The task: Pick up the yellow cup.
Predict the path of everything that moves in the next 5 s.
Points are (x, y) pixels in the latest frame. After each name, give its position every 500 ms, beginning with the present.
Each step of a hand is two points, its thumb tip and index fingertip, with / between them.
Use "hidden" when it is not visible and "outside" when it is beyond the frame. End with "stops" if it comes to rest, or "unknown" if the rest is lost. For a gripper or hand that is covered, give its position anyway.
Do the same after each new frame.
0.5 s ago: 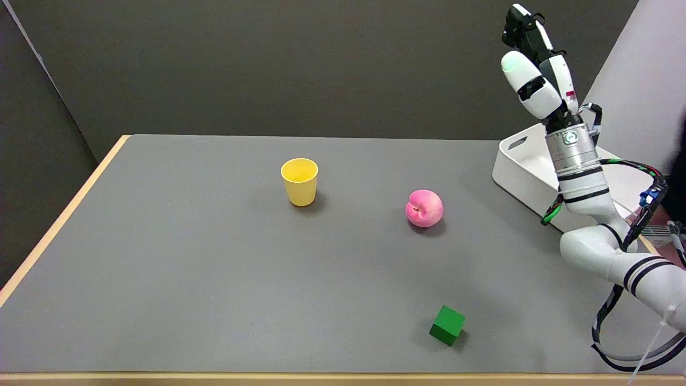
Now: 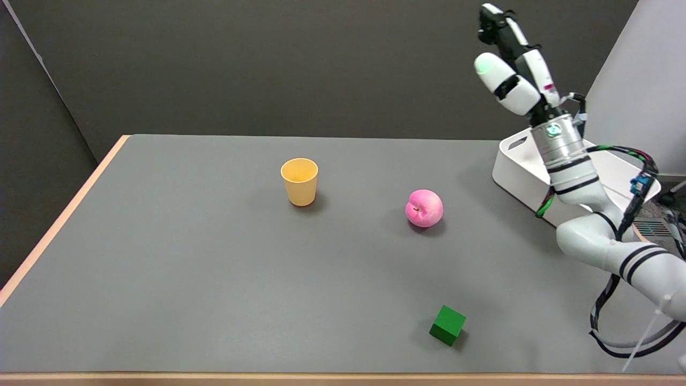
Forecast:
yellow cup: (300, 181) (300, 181) (300, 181) (300, 181) (300, 181) (300, 181) (300, 181) (300, 181) (304, 184) (308, 187) (313, 191)
five-fingered robot hand: (481, 60)/(485, 7) (410, 100)/(406, 48) (339, 140)/(328, 89) (282, 175)/(265, 125) (281, 187)/(263, 137) (279, 195)/(261, 141) (284, 200)/(266, 152) (288, 200)/(271, 161) (290, 202)/(276, 170) (291, 206)/(282, 178) (293, 209)/(287, 187)

